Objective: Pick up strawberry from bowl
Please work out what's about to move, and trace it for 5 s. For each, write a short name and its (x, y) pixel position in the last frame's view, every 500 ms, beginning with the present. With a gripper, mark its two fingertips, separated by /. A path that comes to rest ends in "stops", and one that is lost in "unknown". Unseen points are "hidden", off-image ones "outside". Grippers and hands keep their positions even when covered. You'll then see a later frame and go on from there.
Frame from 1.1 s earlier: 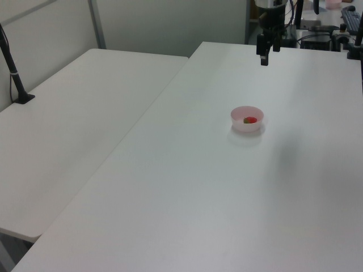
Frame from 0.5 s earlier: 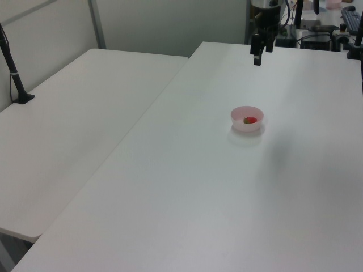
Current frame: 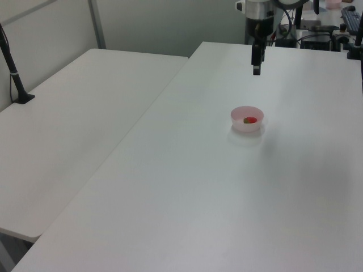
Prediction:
red strawberry: (250, 121) (250, 121) (250, 121) (251, 121) (252, 121) (252, 121) (251, 121) (249, 118) (246, 113) (246, 99) (251, 85)
gripper: (261, 62)/(257, 74) (248, 78)/(254, 91) (245, 95)/(259, 106) (247, 108)/(260, 118) (247, 110)/(260, 120) (245, 113)/(258, 122) (244, 119)/(255, 127) (245, 121)/(252, 126) (241, 113)/(247, 119) (242, 99)/(248, 105) (246, 84)/(251, 89)

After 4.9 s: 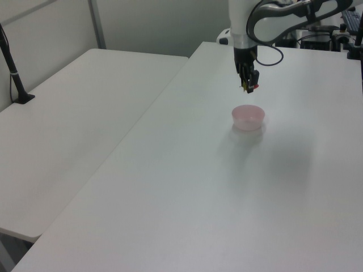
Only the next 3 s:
red strawberry: (250, 86) (259, 80) (259, 88) stops
gripper: (245, 86)/(250, 92) (255, 79)/(258, 85) (256, 88)/(256, 94) (259, 87)/(256, 92) (260, 80)/(254, 91) (260, 59)/(252, 71) (263, 51)/(255, 65)

